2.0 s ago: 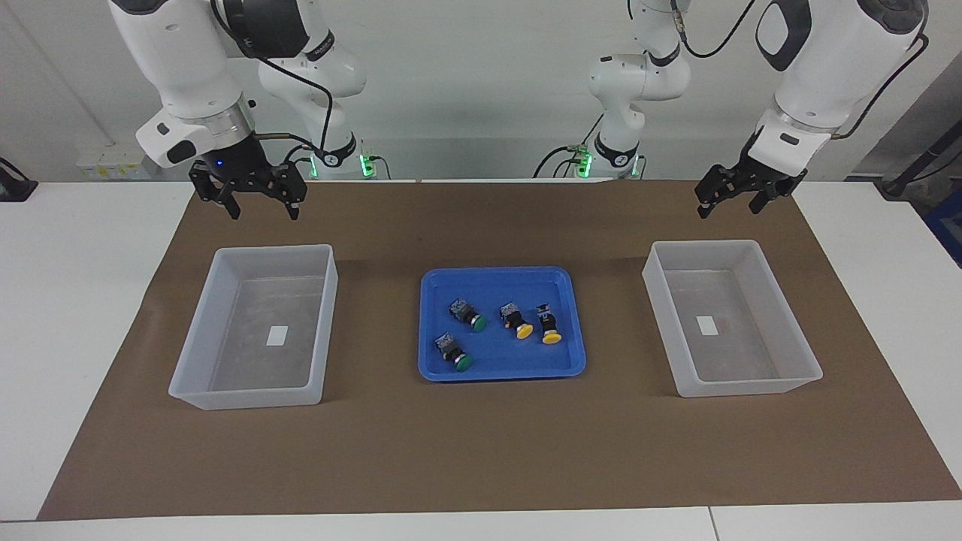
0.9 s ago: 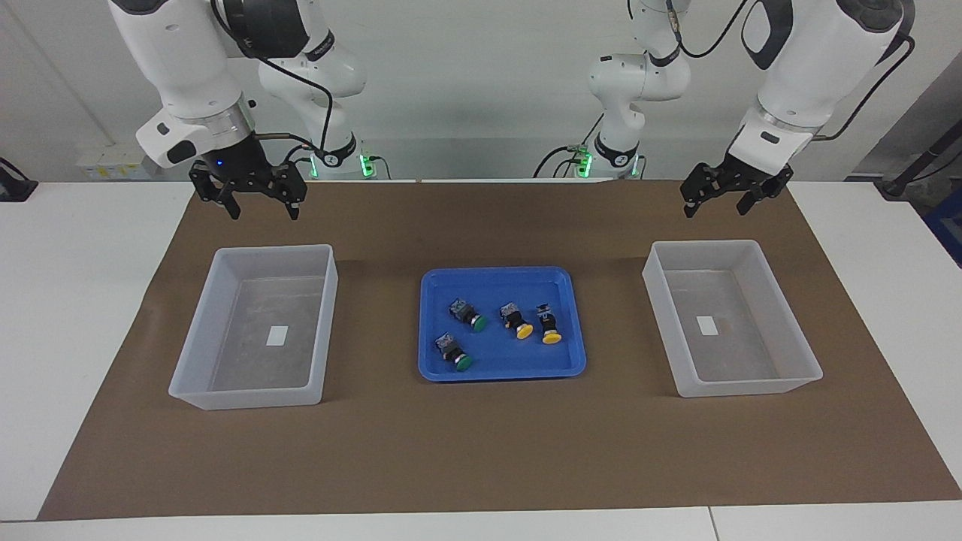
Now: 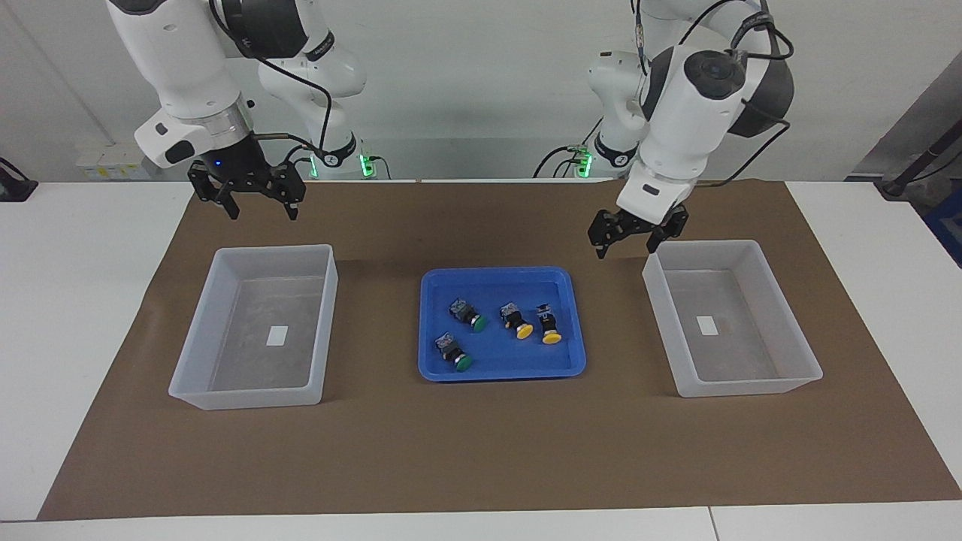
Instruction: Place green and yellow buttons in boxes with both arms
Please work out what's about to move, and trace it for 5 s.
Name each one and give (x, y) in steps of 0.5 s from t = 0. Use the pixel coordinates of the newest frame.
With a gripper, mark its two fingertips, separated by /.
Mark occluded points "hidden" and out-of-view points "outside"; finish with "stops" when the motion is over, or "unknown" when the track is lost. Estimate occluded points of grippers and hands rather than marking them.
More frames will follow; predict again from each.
yellow push button: (549, 325) (549, 325) (549, 325) (549, 325) (549, 325) (550, 321) (552, 320) (591, 316) (679, 311) (735, 319) (714, 329)
robot's left gripper: (604, 255)/(651, 249) (573, 289)/(616, 284) (543, 311)/(583, 305) (537, 322)/(574, 316) (535, 322)/(564, 318) (537, 321)/(554, 319) (539, 322)/(552, 320) (565, 313)/(579, 309) (666, 307)/(681, 304) (723, 314)/(738, 313) (700, 325)/(714, 323)
robot's right gripper: (237, 215)/(291, 216) (235, 215)/(289, 216) (237, 214)/(292, 216) (237, 215)/(291, 216) (242, 219)/(296, 219) (282, 237)/(335, 232) (336, 274)/(385, 260) (374, 326)/(417, 306) (417, 342)/(454, 319) (443, 353)/(478, 330) (441, 355)/(471, 336)

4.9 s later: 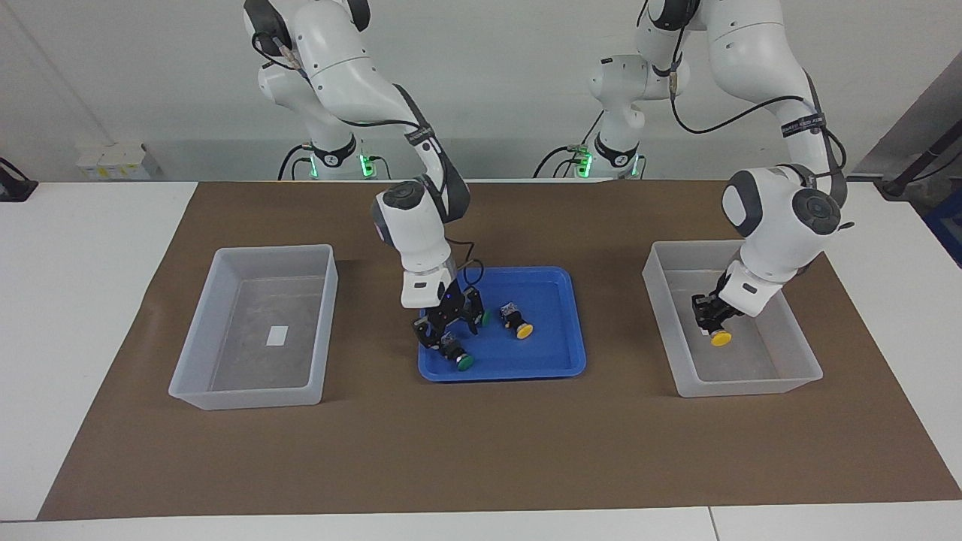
yellow push button: (716, 328) (705, 333) (696, 337) stops
yellow push button: (516, 320) (516, 320) (516, 320) (516, 320) (516, 320) (516, 320) (516, 320) (516, 320) (517, 322) (517, 322) (552, 324)
green push button: (454, 353) (456, 352) (434, 343) (343, 322) (271, 325) (248, 349) (255, 366) (268, 368) stops
robot's left gripper: (702, 324)/(716, 322) (700, 325)/(715, 323) (704, 320)/(738, 317) (683, 310)/(718, 306) (586, 312)/(616, 301) (535, 314)/(558, 297) (507, 323)/(527, 306) (506, 335)/(525, 318) (507, 339)/(523, 325) (511, 337)/(520, 329) (537, 337)/(547, 328)
robot's right gripper: (444, 354)/(473, 335) (445, 353)/(467, 338) (428, 345)/(445, 336) (322, 311)/(345, 306) (266, 312)/(287, 310) (240, 342)/(260, 341) (245, 358)/(266, 358) (225, 342)/(269, 341) (229, 284)/(281, 280) (320, 282)/(369, 267) (378, 291)/(416, 268)

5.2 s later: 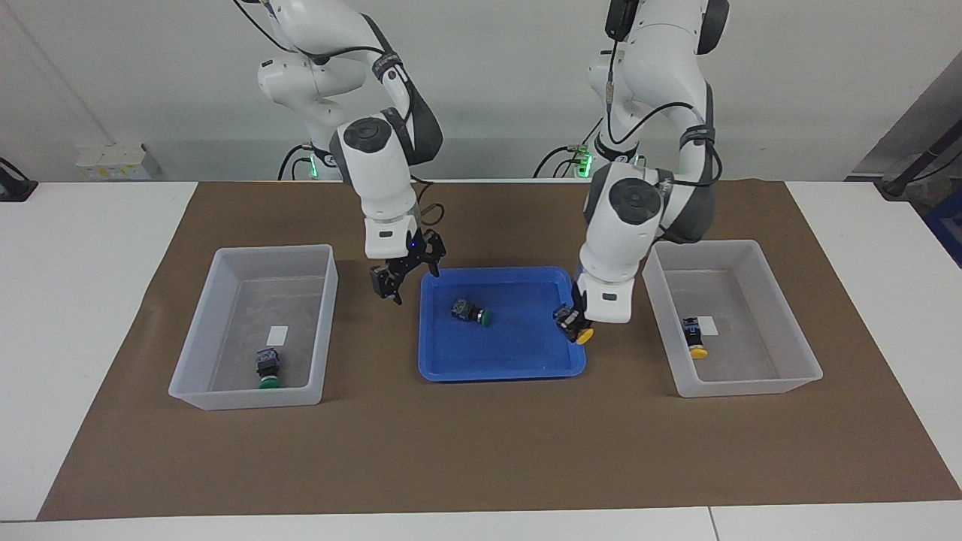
yellow push button: (574, 326) (680, 319) (730, 317) (751, 321) (752, 323) (753, 324) (752, 328) (743, 335) stops
green push button: (471, 313) (471, 313) (471, 313) (469, 317) (444, 304) (387, 300) (314, 300) (259, 314) (245, 336) (242, 352) (242, 362)
robot's left gripper: (569, 340)/(579, 331) (675, 332)/(688, 326) (725, 328)/(741, 324) (744, 331)/(760, 329) (747, 332)/(763, 331) (746, 335)/(761, 334) (748, 336)/(763, 335) (736, 336)/(768, 334) (741, 323)/(786, 321) (734, 289)/(781, 288) (727, 274)/(775, 273)
robot's right gripper: (397, 301)/(432, 276) (437, 318)/(468, 293) (454, 320)/(482, 296) (456, 321)/(469, 311) (434, 304)/(451, 297) (373, 295)/(393, 290) (308, 294)/(330, 292) (241, 299)/(262, 300) (236, 326)/(255, 327) (243, 343)/(261, 344) (239, 352)/(257, 352)

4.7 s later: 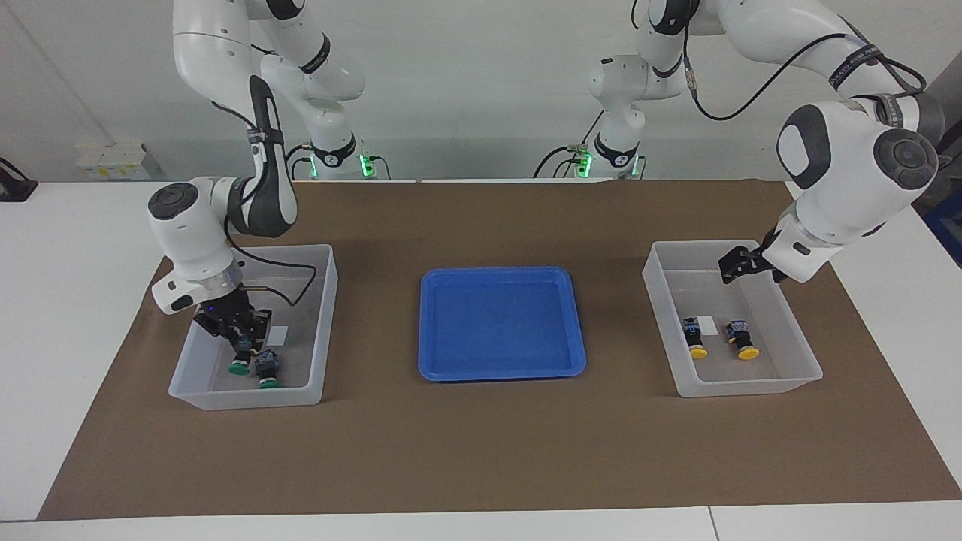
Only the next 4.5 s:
robot's left gripper: (729, 280)/(776, 278) (721, 271)/(769, 271) (730, 272)/(781, 271) (751, 269)/(804, 266) (752, 256)/(806, 253) (742, 236)/(794, 234) stops
robot's right gripper: (239, 347)/(257, 348) (237, 357)/(255, 357) (225, 360)/(258, 359) (221, 313)/(269, 315) (239, 255)/(291, 259) (244, 242)/(295, 245) stops

